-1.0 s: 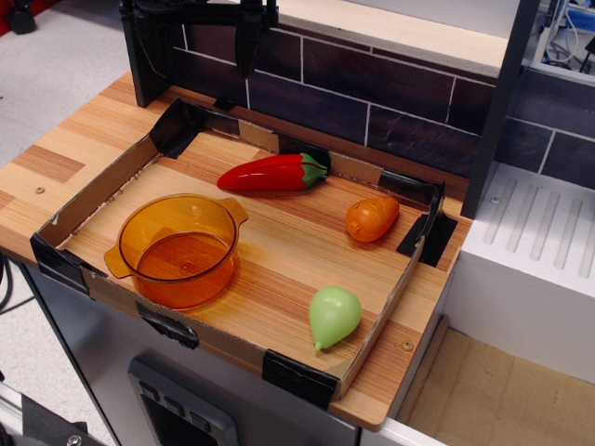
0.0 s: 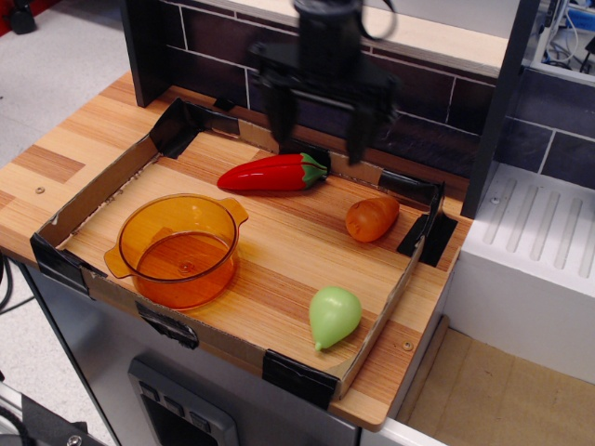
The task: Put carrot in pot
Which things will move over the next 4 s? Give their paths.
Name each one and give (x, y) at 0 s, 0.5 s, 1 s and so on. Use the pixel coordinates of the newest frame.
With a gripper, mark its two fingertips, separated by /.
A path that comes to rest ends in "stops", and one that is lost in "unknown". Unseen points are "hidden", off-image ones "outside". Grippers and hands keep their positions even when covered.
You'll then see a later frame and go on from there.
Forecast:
orange toy carrot: (372, 218) (372, 218) (372, 218) (372, 219) (373, 221) (343, 194) (233, 167) (169, 199) (192, 251)
black robot gripper: (282, 142)/(354, 164) (326, 171)/(392, 198) (345, 206)/(409, 238) (337, 223)/(396, 252) (341, 233)/(386, 256) (312, 207)/(360, 231) (208, 181)/(255, 205) (135, 201)/(184, 231) (128, 205)/(191, 245)

